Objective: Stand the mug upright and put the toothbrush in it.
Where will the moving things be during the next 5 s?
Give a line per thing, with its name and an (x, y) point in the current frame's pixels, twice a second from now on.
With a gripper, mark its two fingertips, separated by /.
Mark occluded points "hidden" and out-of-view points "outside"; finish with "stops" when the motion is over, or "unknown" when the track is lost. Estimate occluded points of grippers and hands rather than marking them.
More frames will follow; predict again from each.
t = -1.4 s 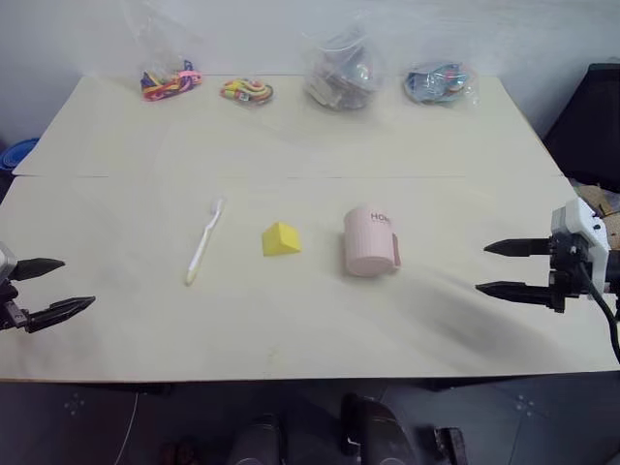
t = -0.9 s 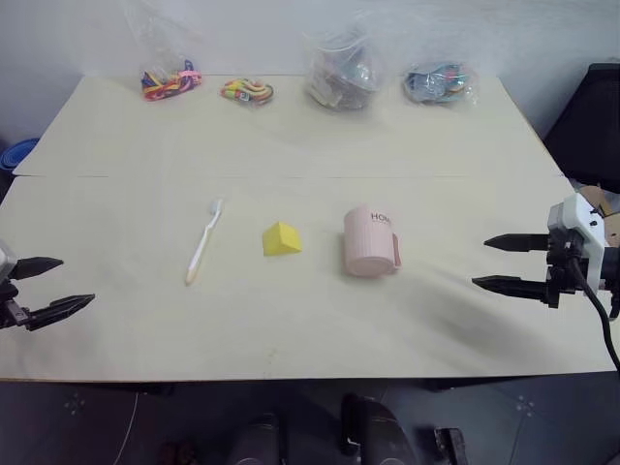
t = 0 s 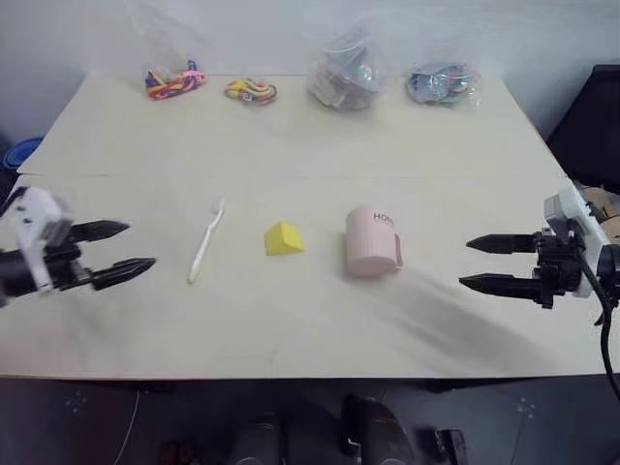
yellow wedge block: (284, 238) (287, 237) (289, 235) (194, 208) (87, 235) (60, 265) (46, 275) hidden hidden hidden hidden
pink mug: (372, 241) (376, 242) (379, 242) (373, 241) (377, 242) (382, 243) (372, 241) (362, 241) (351, 235) (324, 216) (323, 233)
left gripper: (130, 226)/(157, 261) (213, 217)/(231, 251) (267, 219)/(281, 248) (196, 198)/(209, 216) (95, 228)/(110, 229) outside (241, 239)/(249, 293) (256, 235)/(261, 290) (259, 221)/(266, 273) (246, 202)/(259, 250) (245, 195)/(260, 240)
right gripper: (466, 244)/(458, 280) (442, 230)/(436, 277) (423, 223)/(415, 278) (393, 220)/(388, 277) (370, 225)/(374, 280) (386, 208)/(383, 254) (420, 217)/(398, 237) (405, 241)/(390, 246) (377, 233)/(372, 237) (352, 197)/(347, 200) (363, 203)/(344, 224)

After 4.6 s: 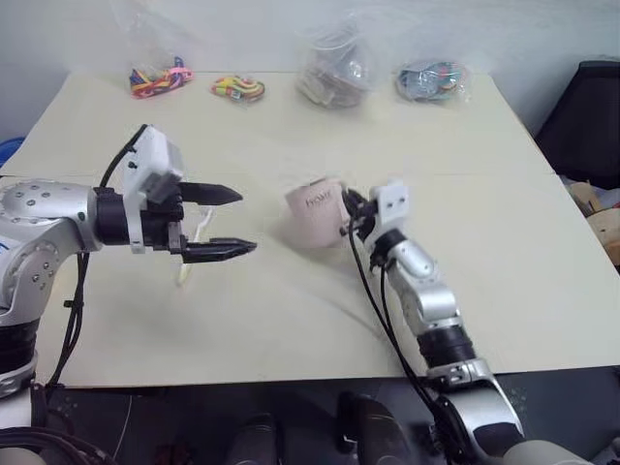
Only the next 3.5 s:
yellow wedge block: hidden hidden (40, 278) (56, 267) stops
pink mug: (319, 212) (324, 238) (326, 236) (342, 236) stops
white toothbrush: (197, 241) (197, 241) (198, 240) (212, 236) (215, 235) (237, 222) (316, 196) (366, 211)
left gripper: (243, 198)/(258, 245) (246, 194)/(261, 238) (215, 171)/(241, 204) (232, 227)/(242, 229) (224, 227)/(232, 229) (240, 210)/(247, 214) (318, 174)/(329, 179) (355, 149)/(377, 157)
right gripper: (347, 190)/(342, 193) (367, 206)/(345, 232) (409, 225)/(381, 256) (399, 179)/(384, 237) (391, 179)/(373, 233) (394, 187)/(373, 235) (414, 192)/(389, 235) (427, 194)/(400, 234)

